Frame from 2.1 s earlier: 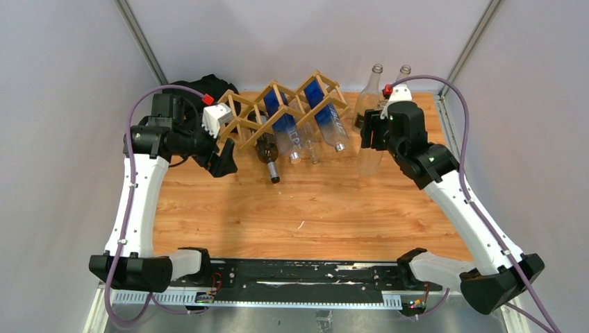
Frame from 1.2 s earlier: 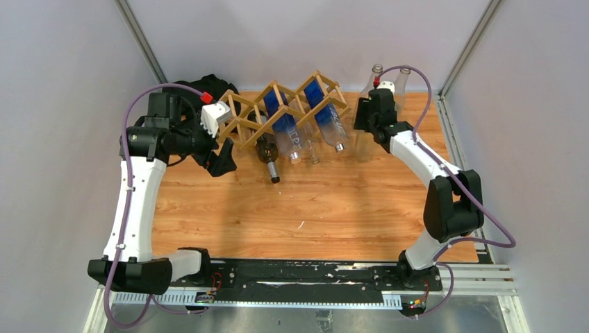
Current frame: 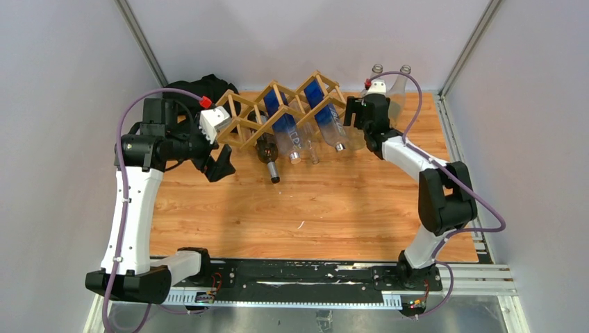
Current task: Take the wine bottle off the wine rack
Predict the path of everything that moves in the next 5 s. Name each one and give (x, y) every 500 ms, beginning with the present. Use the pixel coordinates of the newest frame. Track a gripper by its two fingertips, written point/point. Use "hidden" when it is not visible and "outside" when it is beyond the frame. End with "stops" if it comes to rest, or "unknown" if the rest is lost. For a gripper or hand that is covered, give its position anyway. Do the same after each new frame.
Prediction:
blue square bottle: (283, 126) (283, 126) (283, 126) (283, 126) (283, 126) (283, 126) (280, 125) (269, 128) (270, 140) (281, 159) (291, 179)
blue square bottle: (325, 114) (325, 114) (325, 114) (325, 114) (325, 114) (325, 114) (324, 114) (313, 114) (306, 116) stops
dark brown wine bottle: (266, 145) (266, 145) (266, 145) (266, 145) (266, 145) (266, 145) (263, 146) (254, 151) (249, 154) stops
wooden lattice wine rack: (281, 110) (281, 110) (281, 110) (281, 110) (281, 110) (281, 110) (278, 111) (267, 114) (260, 116) stops
slim clear glass bottle: (307, 136) (307, 136) (307, 136) (307, 136) (307, 136) (307, 136) (305, 136) (294, 138) (288, 140) stops
robot's left gripper: (219, 147)/(236, 169) (221, 148)/(237, 170) (221, 148)/(237, 170) (223, 148)/(238, 171) (222, 148)/(237, 172) (222, 150)/(237, 174) (221, 151)/(237, 176) (222, 151)/(237, 176) (224, 156)/(238, 180) (226, 157)/(237, 184) (229, 160)/(236, 191)
robot's right gripper: (349, 113)/(372, 114) (356, 102)/(380, 106) (302, 135)/(325, 134) (280, 145)/(302, 143) (274, 146)/(296, 146) (275, 142)/(291, 143) (273, 142)/(289, 144) (262, 147)/(278, 148) (268, 165)/(283, 165) (282, 181)/(296, 183) (296, 196)/(309, 198)

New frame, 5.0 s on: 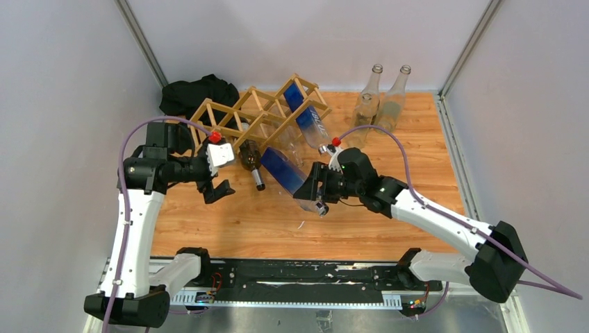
blue square bottle: (292, 178) (286, 183) (263, 192) (247, 198) (249, 194) (257, 182) (259, 183) (260, 185) (275, 185) (330, 170) (385, 149)
robot's left gripper: (228, 160)/(236, 190) (241, 167)/(241, 200) (245, 174)/(242, 207) (243, 184)/(239, 209) (241, 187)/(237, 209) (251, 180)/(252, 203) (261, 184)/(262, 204) (264, 191)/(262, 210) (261, 182)/(263, 209) (245, 157)/(260, 181) (239, 152)/(257, 174)
robot's right gripper: (294, 195)/(308, 197) (292, 202)/(306, 202) (263, 214)/(275, 210) (255, 215)/(268, 211) (255, 208)/(270, 200) (297, 182)/(308, 167) (288, 182)/(298, 164) (255, 185)/(263, 165) (260, 184)/(269, 170) (340, 157)/(359, 150) (387, 130)/(408, 133)

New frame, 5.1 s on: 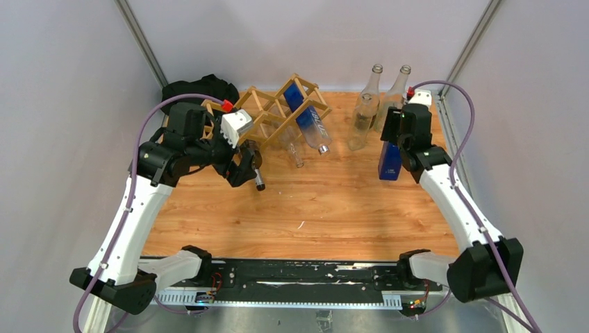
blue square bottle: (393, 146) (385, 133) (381, 126) (378, 123) stops
blue square bottle: (306, 116) (306, 116) (306, 116) (306, 116) (306, 116) (306, 116) (306, 116) (306, 116) (306, 116) (308, 122) (317, 145)
robot's left gripper: (239, 152)/(257, 174) (239, 151)/(257, 174) (240, 150)/(257, 174) (240, 151)/(256, 175) (241, 152)/(257, 176) (241, 152)/(257, 176) (239, 155)/(255, 180) (240, 156)/(255, 182) (241, 158)/(256, 184) (241, 160)/(255, 187) (242, 163)/(253, 192)
robot's right gripper: (389, 127)/(409, 130) (385, 116)/(404, 120) (381, 109)/(399, 113) (377, 106)/(395, 110) (378, 90)/(401, 96) (367, 71)/(392, 75) (314, 115)/(335, 114) (306, 129)/(326, 130) (302, 134)/(321, 137) (304, 138)/(317, 141) (318, 160)/(331, 162)

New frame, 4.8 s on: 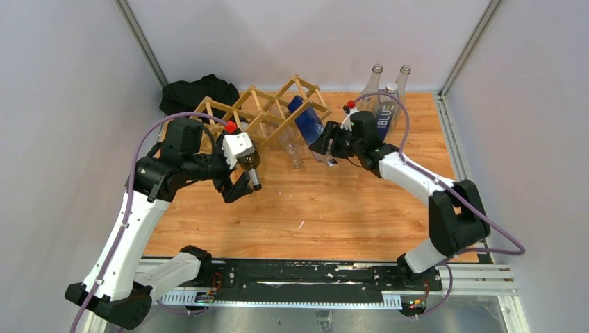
blue square bottle: (311, 130) (325, 162) (320, 179) (297, 191) (284, 193) (277, 193) (279, 194) (287, 188) (288, 184) (290, 182) (306, 179)
robot's left gripper: (242, 162)/(254, 189) (244, 165)/(251, 195) (248, 162)/(250, 195) (270, 166)/(260, 197) (266, 173)/(254, 202) (262, 175)/(255, 194) (264, 177)/(259, 198) (267, 181)/(268, 202) (279, 189)/(278, 209) (281, 195)/(279, 213) (275, 170)/(280, 199)
robot's right gripper: (310, 147)/(324, 150) (327, 179)/(340, 181) (330, 197)/(340, 198) (302, 209)/(313, 207) (288, 210)/(299, 207) (283, 210)/(293, 207) (293, 199)/(306, 189) (329, 195)/(338, 174) (308, 191)/(319, 171) (286, 178)/(292, 159) (296, 173)/(309, 161)

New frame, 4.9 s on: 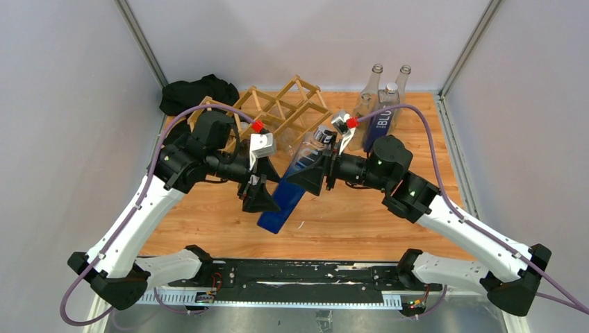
blue square bottle: (294, 182) (356, 165) (404, 157) (409, 141) (406, 127) (402, 122) stops
robot's left gripper: (280, 181)/(281, 208) (248, 142)/(265, 166) (235, 141)/(255, 162) (235, 144)/(254, 166) (237, 146)/(255, 169) (239, 148)/(255, 172) (241, 151)/(256, 175) (242, 152)/(257, 176) (233, 149)/(250, 169) (208, 141)/(228, 158) (210, 146)/(228, 162)
robot's right gripper: (288, 175)/(296, 162) (348, 155)/(369, 149) (402, 141)/(424, 146) (408, 122)/(427, 129) (409, 111)/(427, 118) (402, 106)/(420, 112) (400, 87)/(424, 94) (400, 74)/(424, 82) (377, 72)/(404, 78) (271, 139)/(296, 132) (238, 161)/(261, 152)

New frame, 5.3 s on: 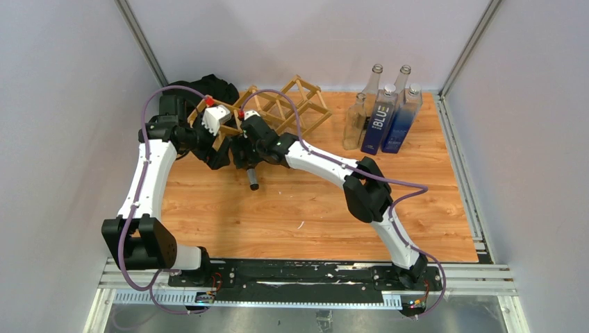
dark brown wine bottle: (246, 153) (239, 149) (240, 149) (241, 149) (243, 150) (247, 152) (251, 157) (252, 164) (255, 175) (251, 194) (247, 204)
robot's left gripper: (212, 145)/(230, 162) (214, 145)/(231, 162) (209, 142)/(227, 160) (196, 145)/(216, 161) (197, 149)/(215, 167) (199, 161)/(218, 178) (204, 162)/(220, 181) (208, 162)/(222, 183) (230, 162)/(233, 192) (246, 178)/(239, 208) (246, 190)/(239, 214)
robot's right gripper: (236, 162)/(258, 153) (232, 158)/(252, 151) (241, 160)/(264, 153) (233, 168)/(256, 162) (242, 176)/(255, 174) (249, 178)/(256, 177) (259, 187)/(266, 185) (265, 197)/(271, 195) (273, 207)/(279, 204) (275, 225)/(280, 221) (271, 231)/(276, 225)

